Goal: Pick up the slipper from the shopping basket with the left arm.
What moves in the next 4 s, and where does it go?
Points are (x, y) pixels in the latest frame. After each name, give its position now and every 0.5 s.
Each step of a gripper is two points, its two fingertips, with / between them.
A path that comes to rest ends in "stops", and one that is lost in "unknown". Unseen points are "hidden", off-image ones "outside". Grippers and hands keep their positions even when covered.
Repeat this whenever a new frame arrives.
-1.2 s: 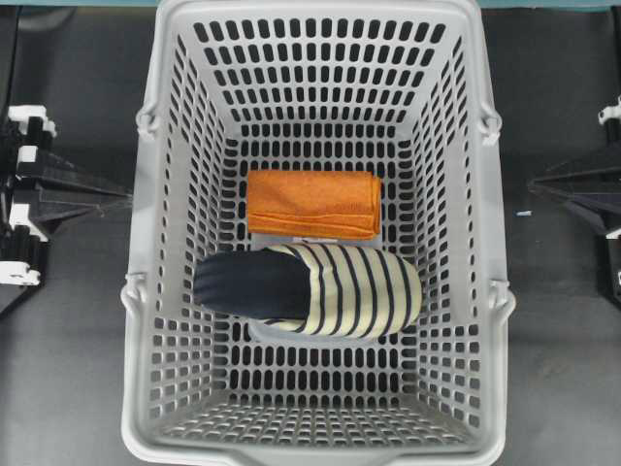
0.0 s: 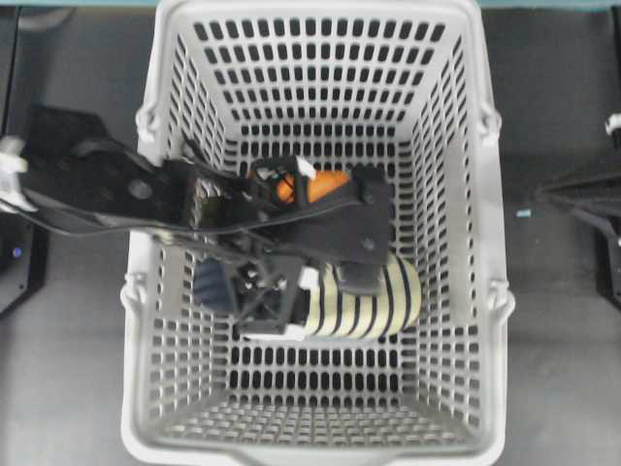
striped slipper with navy insole: (308, 289) (308, 289) (308, 289) (303, 291) (299, 270) (300, 263) (301, 260) stops
robot's left gripper: (337, 266)/(336, 275) (352, 258)/(349, 335) (334, 271)/(332, 322) (344, 288)/(343, 299) (347, 263)/(346, 276) (348, 256)/(348, 269) (349, 249)/(349, 263) stops
robot's right gripper: (564, 204)/(562, 188) (567, 214)/(564, 198) (566, 221)/(563, 205) (568, 222)/(565, 206) (572, 220)/(569, 205) stops

